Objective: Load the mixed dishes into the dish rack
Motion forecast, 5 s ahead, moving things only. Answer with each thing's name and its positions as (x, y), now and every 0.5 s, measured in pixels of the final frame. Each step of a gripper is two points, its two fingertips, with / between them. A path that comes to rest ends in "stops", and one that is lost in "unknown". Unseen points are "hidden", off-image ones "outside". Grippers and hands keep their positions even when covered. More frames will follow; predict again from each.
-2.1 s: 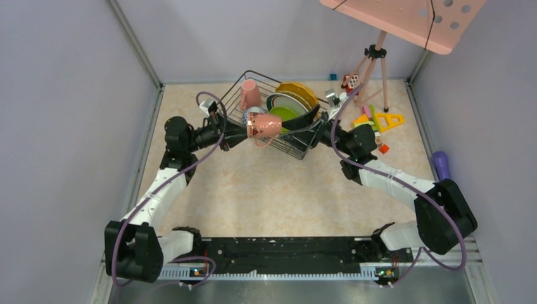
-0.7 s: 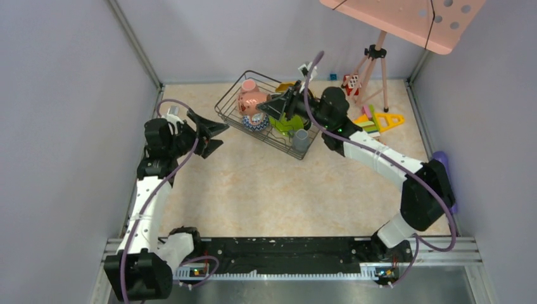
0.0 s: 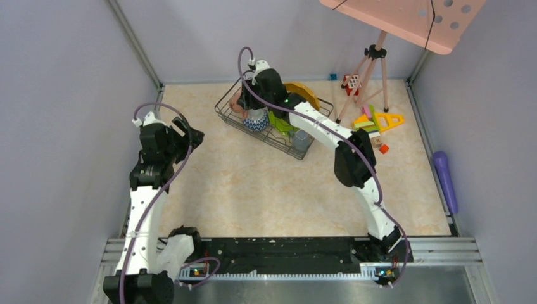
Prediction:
salmon patterned mug: (241, 103) (240, 106) (240, 110) (239, 113) (237, 112) (236, 110) (236, 111) (236, 111) (236, 110) (237, 112) (241, 123)
blue and white patterned bowl: (256, 119) (256, 119) (257, 119) (258, 119) (258, 119) (258, 119) (258, 119) (258, 119) (257, 120) (258, 122) (263, 130)
green plate: (286, 119) (286, 119) (286, 119) (286, 119) (286, 119) (286, 119) (286, 119) (286, 119) (286, 119) (287, 121) (293, 129)
white plate with dark rim: (289, 110) (289, 110) (289, 110) (289, 110) (289, 110) (289, 110) (289, 110) (289, 110) (289, 110) (291, 112) (297, 119)
grey-blue mug: (300, 139) (300, 139) (300, 139) (300, 139) (300, 139) (300, 139) (300, 139) (300, 139) (300, 139) (302, 141) (310, 148)
robot's left gripper: (187, 146)/(202, 133) (187, 153)/(202, 140) (188, 154)/(202, 141) (188, 154)/(202, 141) (189, 154)/(203, 141) (197, 137)/(208, 126) (202, 123)/(211, 111) (201, 122)/(211, 111) (201, 123)/(211, 112) (200, 125)/(210, 114) (201, 131)/(211, 120)
robot's right gripper: (239, 103)/(249, 100) (238, 109)/(247, 108) (235, 113)/(246, 111) (230, 109)/(246, 106) (234, 107)/(248, 105) (243, 114)/(255, 113) (248, 127)/(258, 123) (253, 135)/(262, 128) (258, 134)/(262, 130) (261, 136)/(261, 135) (272, 147)/(272, 147)

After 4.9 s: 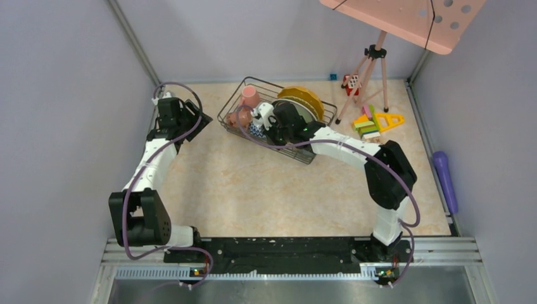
salmon patterned mug: (239, 118) (246, 134) (249, 144) stops
wire dish rack: (277, 119) (285, 132) (290, 139) stops
light pink mug: (250, 99) (256, 113) (260, 123) (260, 123) (260, 123) (260, 123) (260, 123) hidden hidden hidden hidden
blue and white patterned bowl: (261, 127) (269, 140) (273, 148) stops
green plate: (290, 125) (301, 138) (306, 146) stops
white plate with dark rim: (294, 116) (304, 130) (309, 138) stops
yellow plate: (300, 104) (309, 116) (314, 123) (314, 123) (314, 123) (314, 123) (314, 123) (314, 123) (314, 123) (314, 123) hidden
grey-blue mug: (306, 144) (319, 157) (326, 165) stops
robot's left gripper: (200, 129)/(211, 119) (207, 139)/(218, 129) (217, 142)/(228, 134) (217, 144)/(228, 137) (218, 142)/(229, 135) (218, 142)/(229, 135) (217, 142)/(228, 136) (217, 144)/(229, 137) (218, 144)/(230, 138) (217, 145)/(230, 138) (207, 142)/(224, 134)
robot's right gripper: (268, 142)/(269, 142) (281, 160)/(282, 160) (274, 164)/(283, 152) (252, 152)/(267, 141) (249, 143)/(261, 132) (250, 148)/(260, 139) (254, 146)/(260, 141) (247, 136)/(255, 131) (249, 145)/(257, 139) (237, 149)/(254, 136) (243, 136)/(262, 121)

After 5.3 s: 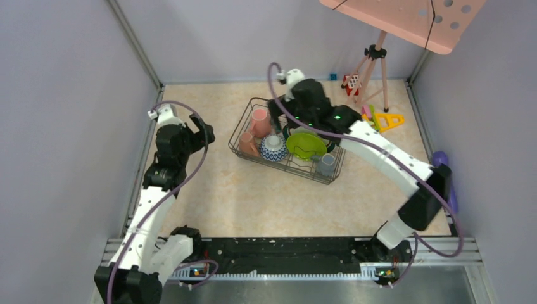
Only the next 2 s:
robot's left gripper: (189, 137)/(211, 127) (179, 149)/(201, 139) (180, 152)/(201, 145) (178, 148)/(199, 141) (177, 146)/(199, 139)
robot's right gripper: (272, 121)/(296, 109) (361, 126)/(388, 133) (381, 144)/(404, 155) (371, 143)/(393, 149) (363, 143)/(387, 148)

